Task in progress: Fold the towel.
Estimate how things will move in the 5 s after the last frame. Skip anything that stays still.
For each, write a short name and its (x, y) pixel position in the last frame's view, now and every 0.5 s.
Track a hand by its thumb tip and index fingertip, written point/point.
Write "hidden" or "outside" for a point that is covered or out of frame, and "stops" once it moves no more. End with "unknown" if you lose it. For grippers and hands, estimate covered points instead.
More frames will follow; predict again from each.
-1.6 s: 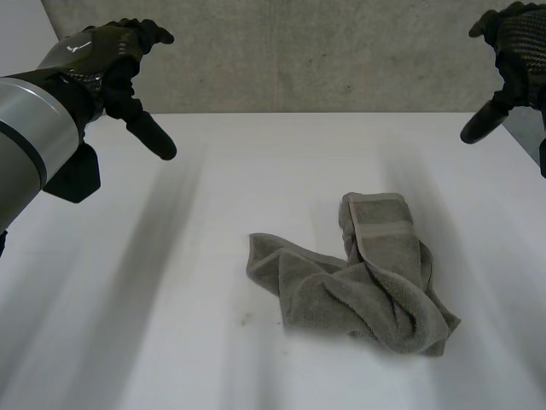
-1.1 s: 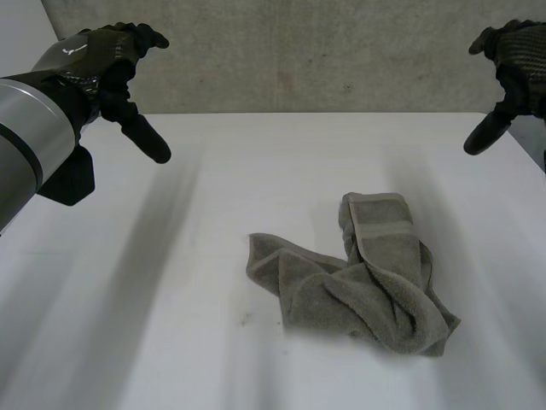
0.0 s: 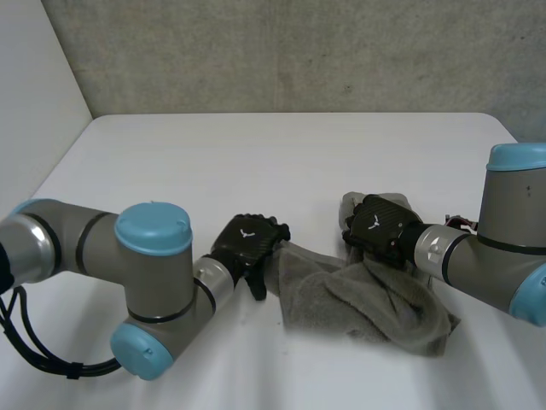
gray towel: (363, 282) (333, 249) (303, 215) (292, 242) (313, 255) (292, 229) (248, 99) (267, 198) (270, 230) (265, 231) (264, 230)
left robot hand: (259, 296)/(286, 238) (224, 271)/(241, 231) (188, 245)/(197, 224) (147, 265)/(158, 242) (140, 272)/(153, 245) (115, 216)/(134, 176) (103, 60)/(115, 31) (140, 226)/(150, 204) (142, 274)/(153, 252) (134, 272)/(145, 249) (131, 272)/(142, 249)
right robot hand: (363, 259)/(346, 237) (383, 244)/(364, 218) (404, 230)/(381, 198) (419, 255)/(392, 220) (400, 238)/(363, 169) (284, 255)/(242, 198) outside (328, 321)/(300, 296) (322, 297)/(287, 269) (315, 266)/(271, 234) (321, 259)/(278, 225)

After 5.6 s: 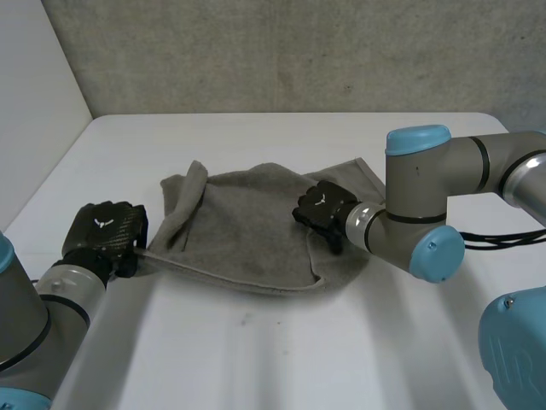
gray towel: (264, 230) (265, 230) (266, 230) (266, 231) (266, 230) (269, 229) (283, 229) (295, 231) (305, 234) (316, 238) (303, 233)
left robot hand: (130, 272)/(141, 249) (130, 273)/(141, 250) (131, 274)/(142, 251) (131, 275)/(142, 252) (131, 275)/(142, 252) (132, 276)/(143, 253) (137, 282)/(148, 258) (139, 267)/(150, 243) (136, 220)/(151, 196) (134, 173)/(151, 150) (130, 201)/(145, 179)
right robot hand: (336, 250)/(298, 218) (342, 250)/(304, 213) (348, 250)/(310, 208) (354, 249)/(317, 202) (352, 248)/(320, 209) (361, 247)/(336, 214) (415, 246)/(400, 215) (451, 230)/(439, 201) (458, 193)/(439, 167) (465, 155)/(440, 133) (444, 187)/(417, 164)

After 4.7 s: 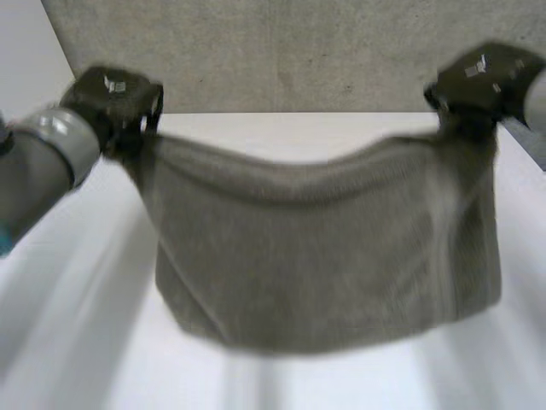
gray towel: (320, 239) (292, 230) (275, 227) (275, 234) (275, 242) (282, 240) (300, 226) (311, 215) (293, 213) (276, 211) (266, 209)
left robot hand: (133, 155)/(151, 132) (127, 233)/(140, 211) (123, 284)/(133, 263) (122, 297)/(132, 272) (120, 309)/(131, 282) (111, 291)/(121, 261) (89, 225)/(101, 193) (73, 178)/(87, 145) (85, 204)/(98, 177) (98, 231)/(109, 208) (105, 247)/(116, 226)
right robot hand: (467, 140)/(440, 119) (428, 219)/(402, 193) (409, 267)/(385, 240) (422, 270)/(402, 246) (435, 274)/(419, 251) (459, 253)/(444, 230) (499, 195)/(480, 168) (522, 158)/(501, 127) (482, 199)/(461, 167) (441, 239)/(421, 207) (416, 264)/(397, 231)

